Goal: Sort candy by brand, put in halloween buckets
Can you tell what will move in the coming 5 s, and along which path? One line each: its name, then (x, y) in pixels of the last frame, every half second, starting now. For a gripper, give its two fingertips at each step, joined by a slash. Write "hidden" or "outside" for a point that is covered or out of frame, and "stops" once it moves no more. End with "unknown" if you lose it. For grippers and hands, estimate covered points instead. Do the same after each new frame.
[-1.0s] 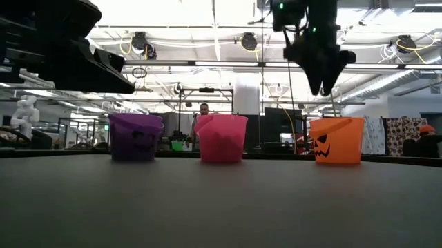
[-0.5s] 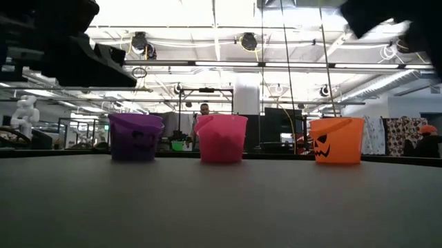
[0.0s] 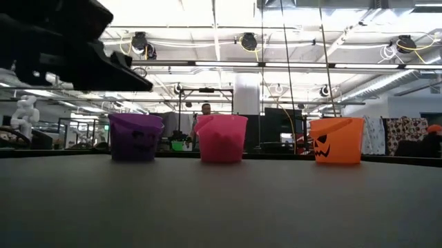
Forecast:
red wrapped candy: hidden hidden hidden (434, 174) (380, 131) (337, 100) (337, 108) hidden hidden hidden hidden
left gripper: (152, 87)/(132, 59) (165, 96)/(137, 68) (163, 96)/(139, 71) (166, 96)/(140, 72) (167, 98)/(141, 73) (170, 97)/(149, 77) (174, 94)/(171, 88) (167, 79)/(166, 73) (142, 48)/(145, 41) (117, 50)/(115, 40) (117, 67)/(113, 57)
right gripper: outside outside outside (436, 167)/(441, 169) (377, 130)/(381, 129) (329, 102)/(332, 100) (330, 111)/(333, 111) (329, 98)/(332, 98) (314, 46)/(323, 49) (315, 49)/(315, 39) (331, 56)/(333, 51)

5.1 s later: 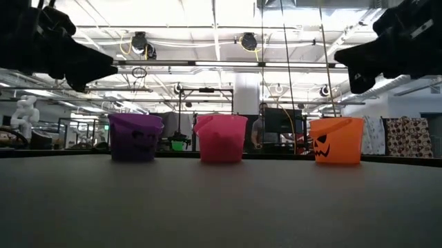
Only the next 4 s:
left gripper: (117, 70)/(113, 60) (117, 78)/(112, 69) stops
right gripper: (334, 57)/(337, 54) (347, 90)/(354, 83) (358, 74)/(362, 70) (358, 76)/(361, 72) stops

